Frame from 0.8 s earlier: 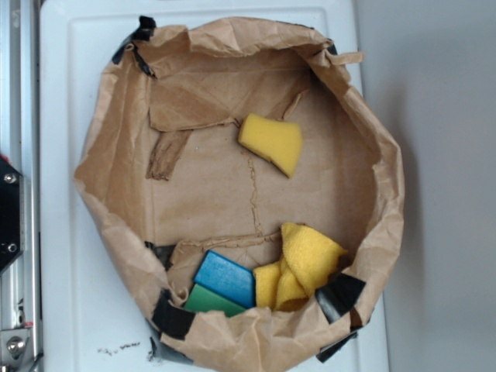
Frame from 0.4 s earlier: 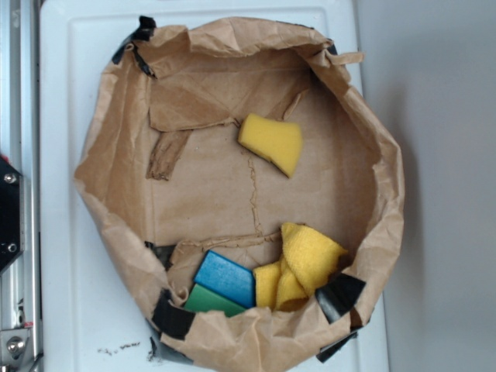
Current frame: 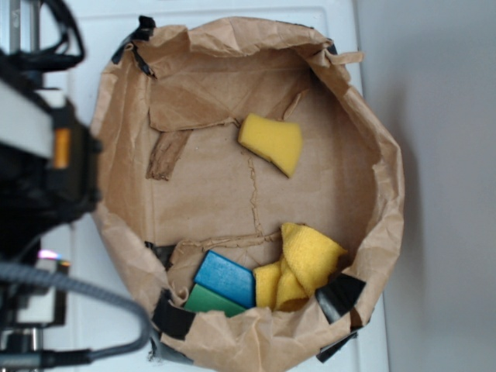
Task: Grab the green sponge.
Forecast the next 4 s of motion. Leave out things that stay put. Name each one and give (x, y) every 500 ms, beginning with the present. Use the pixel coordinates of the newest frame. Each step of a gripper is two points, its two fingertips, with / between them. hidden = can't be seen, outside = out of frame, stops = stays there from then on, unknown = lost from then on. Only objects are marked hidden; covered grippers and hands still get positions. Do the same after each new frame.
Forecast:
black gripper: (35, 203)/(43, 143) (140, 165)/(164, 110) (242, 155)/(265, 101) (249, 151)/(271, 99) (247, 146)/(268, 98) (245, 142)/(266, 96) (261, 153)/(281, 110) (273, 152)/(286, 121) (263, 146)/(271, 129)

